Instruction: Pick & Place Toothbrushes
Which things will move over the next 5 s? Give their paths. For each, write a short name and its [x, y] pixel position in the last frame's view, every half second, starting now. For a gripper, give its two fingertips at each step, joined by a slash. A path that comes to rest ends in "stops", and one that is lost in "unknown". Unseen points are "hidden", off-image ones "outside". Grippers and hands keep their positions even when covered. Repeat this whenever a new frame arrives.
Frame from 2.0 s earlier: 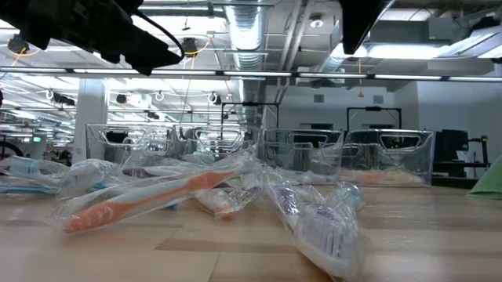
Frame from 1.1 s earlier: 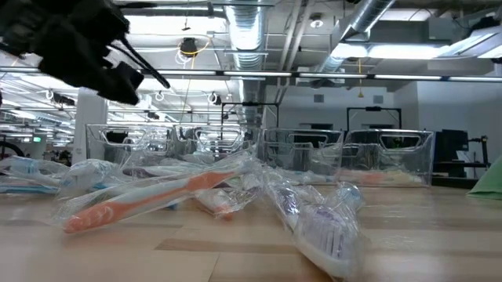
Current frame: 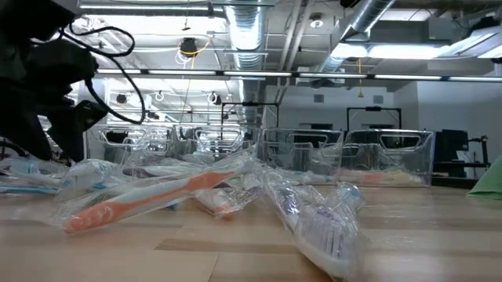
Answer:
wrapped gray and white toothbrush: [90, 177] [90, 177] [90, 177] [87, 176] [96, 140] [112, 116] [131, 105] [144, 101] [146, 112] [137, 134] [134, 158]
wrapped green and white toothbrush: hidden hidden hidden hidden [234, 150] [238, 155] [244, 161] [249, 167] stops
wrapped bright blue toothbrush: [122, 172] [122, 172] [122, 172] [112, 172] [106, 164] [103, 165] [102, 173] [102, 179] stops
wrapped orange and white toothbrush: [153, 197] [153, 197] [153, 197] [153, 197] [152, 197] [150, 198] [146, 199] stops
robot's left gripper: [79, 161]/[51, 161] [74, 173]/[44, 174] [68, 185]/[42, 187] [53, 186]/[51, 186] [83, 147]/[82, 147] [129, 95]/[129, 95] [147, 69]/[147, 70] [151, 102]/[152, 102] [151, 113]/[152, 113] [142, 134]/[143, 134] [145, 136]/[150, 137]
robot's right gripper: [343, 7]/[348, 7] [341, 7]/[347, 7] [341, 7]/[347, 7] [341, 8]/[346, 8] [341, 8]/[346, 8] [349, 49]/[353, 42] [340, 67]/[345, 57] [339, 67]/[344, 57] [326, 66]/[333, 59] [319, 70]/[328, 64] [317, 78]/[326, 73]

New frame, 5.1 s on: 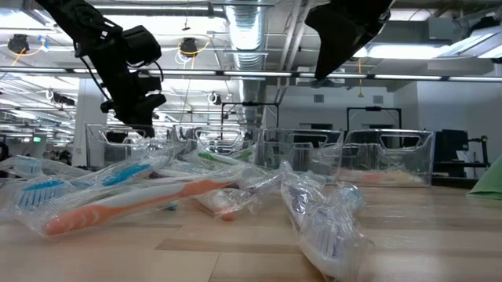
wrapped green and white toothbrush: [249, 167] [249, 167] [249, 167] [249, 167] [249, 167] [251, 168] [256, 167] [261, 161] [265, 148] [267, 117] [269, 110]
wrapped purple and white toothbrush: [257, 186] [257, 186] [257, 186] [257, 186] [257, 186] [259, 186] [263, 185] [269, 181] [275, 176] [274, 169] [266, 187]
robot's left gripper: [145, 136]/[151, 137] [147, 134]/[153, 135] [165, 97]/[168, 94] [163, 76]/[160, 69] [152, 84]/[147, 77] [150, 90]/[144, 84] [150, 89]/[145, 83] [151, 89]/[145, 83] [150, 89]/[145, 83] [147, 100]/[141, 94] [149, 99]/[143, 93]
robot's right gripper: [317, 79]/[326, 73] [314, 81]/[321, 75] [283, 81]/[294, 80] [254, 92]/[260, 93] [236, 132]/[244, 131] [243, 169]/[252, 164] [244, 178]/[252, 174] [248, 177]/[248, 176] [256, 153]/[257, 153] [254, 120]/[254, 120] [261, 120]/[261, 120]

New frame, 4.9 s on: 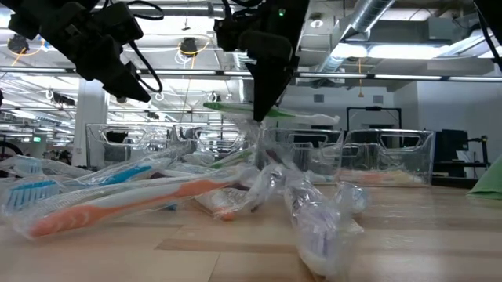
wrapped green and white toothbrush: [269, 113] [268, 99] [243, 72] [224, 106] [217, 162] stops
robot's left gripper: [148, 100]/[142, 94] [150, 98]/[144, 92] [150, 97]/[145, 91] [150, 97]/[145, 91] [145, 111]/[139, 106] [146, 110]/[140, 105] [142, 109]/[133, 102] [137, 107]/[118, 94] [87, 122]/[41, 114] [52, 161]/[12, 153] [27, 180]/outside
robot's right gripper: [257, 119]/[258, 119] [257, 105]/[258, 105] [231, 73]/[232, 73] [214, 103]/[216, 104] [213, 118]/[218, 119] [234, 95]/[239, 97] [271, 59]/[275, 61] outside outside outside outside

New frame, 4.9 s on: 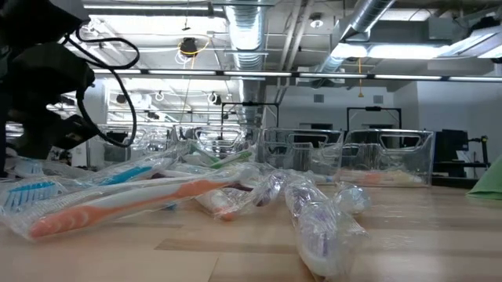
wrapped teal and white toothbrush: [94, 185] [96, 185] [102, 181] [118, 172] [155, 133] [158, 108] [159, 109] [160, 108] [163, 105] [175, 95] [184, 92]
wrapped bright blue toothbrush: [98, 182] [96, 182] [97, 181] [104, 182] [125, 182] [122, 183] stops
robot's left gripper: [30, 179]/outside [12, 177]/[5, 176] [14, 169]/[13, 169] [49, 152]/[49, 152] [76, 116]/[76, 115] [86, 105]/[86, 105] [86, 105]/[86, 105] [86, 106]/[86, 106] [92, 104]/[91, 104] [103, 98]/[103, 98] [112, 95]/[112, 95]
robot's right gripper: outside outside outside outside outside outside outside outside [396, 39]/[396, 39] [378, 68]/[378, 68] [368, 93]/[368, 93]

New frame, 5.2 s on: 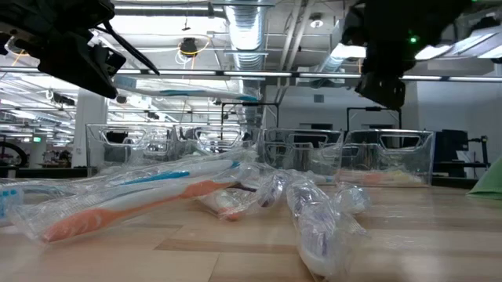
wrapped teal and white toothbrush: [186, 92] [193, 74] [200, 55] [216, 28] [231, 2] [260, 6] [271, 15] [273, 17] [273, 19] [275, 23] [278, 26]
robot's left gripper: [115, 96]/[115, 96] [122, 83]/[122, 83] [128, 73]/[128, 73] [152, 4]/[152, 4] [214, 20]/[214, 20] [233, 40]/[233, 40] [241, 56]/[241, 56] stops
robot's right gripper: [356, 91]/[356, 91] [339, 94]/[339, 94] [363, 122]/[363, 122] [396, 81]/[396, 81] [354, 75]/[350, 79] [316, 76]/[316, 79] [287, 57]/[289, 59] [274, 28]/[274, 32] [270, 8]/[270, 11] [269, 23]/[269, 24] [268, 30]/[268, 30]

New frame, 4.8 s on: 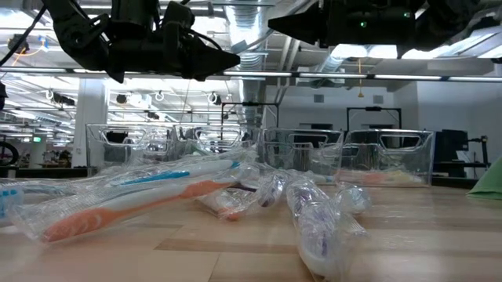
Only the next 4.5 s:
wrapped teal and white toothbrush: [275, 23] [284, 30] [295, 45] [298, 91] [292, 141] [300, 169] [302, 174] stops
robot's left gripper: [240, 59]/[240, 58] [241, 60]/[239, 55] [241, 61]/[239, 55] [241, 61]/[238, 54] [240, 65]/[237, 58] [240, 65]/[237, 58] [240, 62]/[236, 53] [239, 64]/[232, 52] [237, 52]/[225, 37] [233, 45]/[218, 27]
robot's right gripper: [268, 26]/[269, 26] [273, 37]/[273, 36] [293, 63]/[293, 62] [286, 110]/[288, 109] [279, 121]/[283, 117] [280, 122]/[288, 115] [299, 44]/[300, 42] [316, 111]/[311, 109] [296, 164]/[291, 158] [276, 197]/[273, 189]

